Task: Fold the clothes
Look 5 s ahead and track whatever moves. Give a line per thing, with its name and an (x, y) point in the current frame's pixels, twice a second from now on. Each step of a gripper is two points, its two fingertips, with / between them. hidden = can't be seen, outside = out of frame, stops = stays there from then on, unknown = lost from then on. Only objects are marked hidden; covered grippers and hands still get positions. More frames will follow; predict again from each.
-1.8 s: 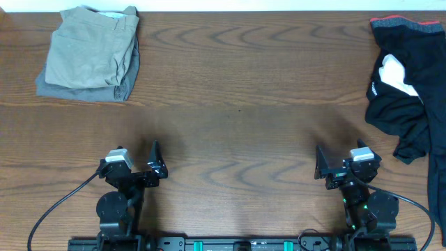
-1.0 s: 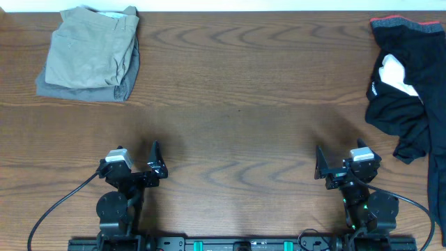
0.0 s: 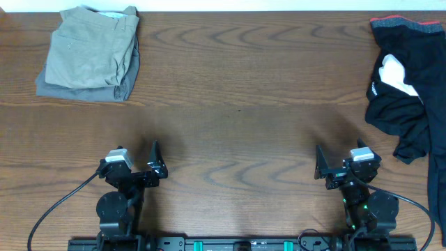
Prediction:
robot's left gripper: (123, 146)/(157, 142) (123, 146)/(157, 142) (123, 146)/(157, 142) (123, 146)/(157, 142) (123, 146)/(157, 142) (123, 146)/(157, 142) (124, 146)/(158, 143) (126, 132)/(161, 128) (140, 98)/(175, 97) (152, 105)/(183, 103) (155, 103)/(185, 101)
robot's right gripper: (318, 146)/(356, 140) (318, 146)/(356, 140) (318, 146)/(356, 140) (318, 146)/(356, 140) (318, 146)/(356, 140) (319, 145)/(357, 139) (323, 140)/(363, 134) (314, 122)/(354, 106) (303, 72)/(334, 54) (294, 63)/(321, 44) (383, 11)/(428, 9)

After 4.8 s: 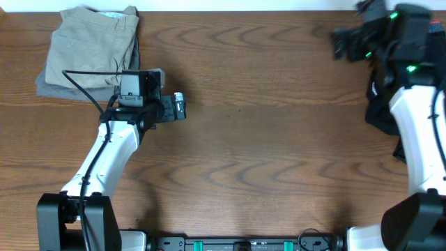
black leggings with red-trimmed waistband: (425, 91) (425, 91) (425, 91) (425, 90) (424, 87) (382, 89) (333, 96) (292, 104) (286, 114) (280, 117) (280, 117)
robot's left gripper: (155, 104)/(185, 102) (155, 103)/(185, 101) (155, 103)/(185, 101) (155, 104)/(185, 102) (155, 102)/(185, 100) (142, 96)/(173, 91) (127, 95)/(158, 88) (132, 101)/(161, 93) (126, 96)/(155, 87) (119, 98)/(148, 88) (119, 100)/(148, 89)
robot's right gripper: (337, 28)/(377, 20) (400, 33)/(436, 36) (396, 47)/(423, 51) (405, 54)/(411, 55) (409, 42)/(409, 42) (316, 9)/(316, 9) (235, 37)/(235, 37) (230, 62)/(230, 62) (225, 138)/(228, 134) (230, 81)/(254, 66) (241, 87)/(254, 84)

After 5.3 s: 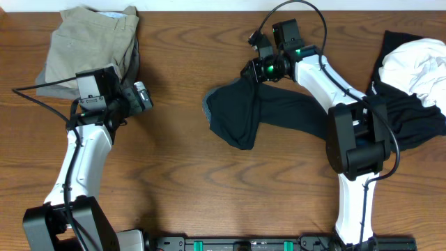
black leggings with red-trimmed waistband: (280, 117) (280, 117) (280, 117) (280, 116) (280, 115) (280, 114) (277, 118) (275, 121) (275, 121) (275, 121) (271, 120)
robot's left gripper: (119, 101)/(148, 90) (119, 101)/(148, 90) (120, 103)/(149, 92) (120, 104)/(149, 93) (120, 103)/(149, 92) (105, 104)/(133, 91) (94, 107)/(121, 92) (129, 98)/(156, 90) (174, 103)/(200, 103) (194, 102)/(220, 109) (204, 113)/(228, 122)
robot's right gripper: (242, 73)/(244, 72) (244, 64)/(254, 61) (241, 83)/(252, 81) (242, 77)/(242, 77) (253, 42)/(253, 42) (211, 93)/(211, 93) (212, 139)/(218, 130) (227, 90)/(242, 79) (247, 73)/(264, 65) (254, 70)/(272, 62) (255, 72)/(273, 65)

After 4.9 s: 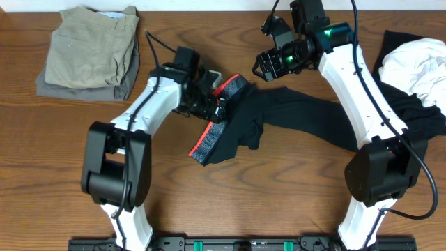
black leggings with red-trimmed waistband: (275, 121) (261, 116) (243, 112) (230, 110) (230, 110) (230, 110) (230, 110) (230, 110) (230, 110) (229, 109) (223, 108)
robot's left gripper: (202, 108)/(227, 117) (217, 114)/(217, 114) (165, 98)/(165, 98) (163, 96)/(164, 96) (163, 96)/(163, 96) (163, 96)/(163, 96) (163, 96)/(163, 96) (163, 96)/(163, 96) (163, 96)/(163, 96) (162, 93)/(163, 93) (149, 92)/(149, 92)
robot's right gripper: (254, 71)/(273, 63) (256, 73)/(273, 66) (255, 70)/(271, 63) (261, 90)/(274, 87) (252, 94)/(268, 93) (249, 93)/(265, 94) (250, 92)/(266, 93) (259, 95)/(259, 95) (269, 97)/(269, 97) (277, 122)/(277, 122) (281, 103)/(301, 105)

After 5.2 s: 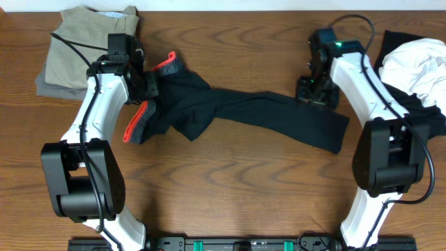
black leggings with red-trimmed waistband: (220, 107) (211, 98) (206, 98) (206, 98) (210, 96) (215, 98) (209, 102) (208, 108) (210, 111) stops
robot's left gripper: (148, 90)/(149, 90) (136, 79)/(137, 78) (131, 79)/(132, 78) (130, 79)/(131, 78) (130, 79)/(131, 78) (130, 79)/(131, 78) (130, 79)/(131, 78) (124, 80)/(125, 79) stops
robot's right gripper: (299, 105)/(319, 109) (316, 105)/(333, 110) (317, 113)/(333, 118) (324, 120)/(327, 121) (332, 105)/(332, 105) (338, 98)/(338, 98) (292, 136)/(292, 136) (276, 177)/(277, 177) (295, 123)/(313, 125) (318, 112)/(333, 116) (321, 116)/(324, 117)

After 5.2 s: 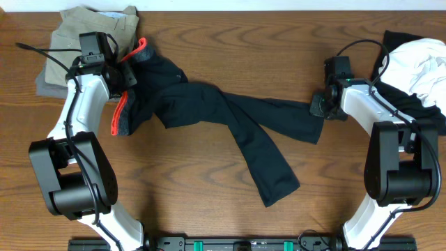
black leggings with red-trimmed waistband: (211, 111) (220, 96) (228, 91) (233, 89) (231, 89) (231, 89) stops
robot's left gripper: (124, 80)/(125, 80) (125, 64)/(126, 63) (156, 57)/(156, 57) (147, 61)/(148, 61) (114, 82)/(142, 69) (117, 115)/(146, 99) (134, 134)/(157, 119) (134, 127)/(152, 114) (141, 118)/(142, 117) (129, 120)/(130, 119) (127, 120)/(128, 120)
robot's right gripper: (322, 111)/(322, 111) (355, 69)/(355, 69) (356, 45)/(356, 45) (352, 47)/(354, 47) (341, 48)/(367, 59) (312, 60)/(333, 68) (277, 78)/(298, 81) (269, 81)/(290, 83) (270, 90)/(287, 91) (251, 119)/(267, 116) (246, 155)/(257, 150)

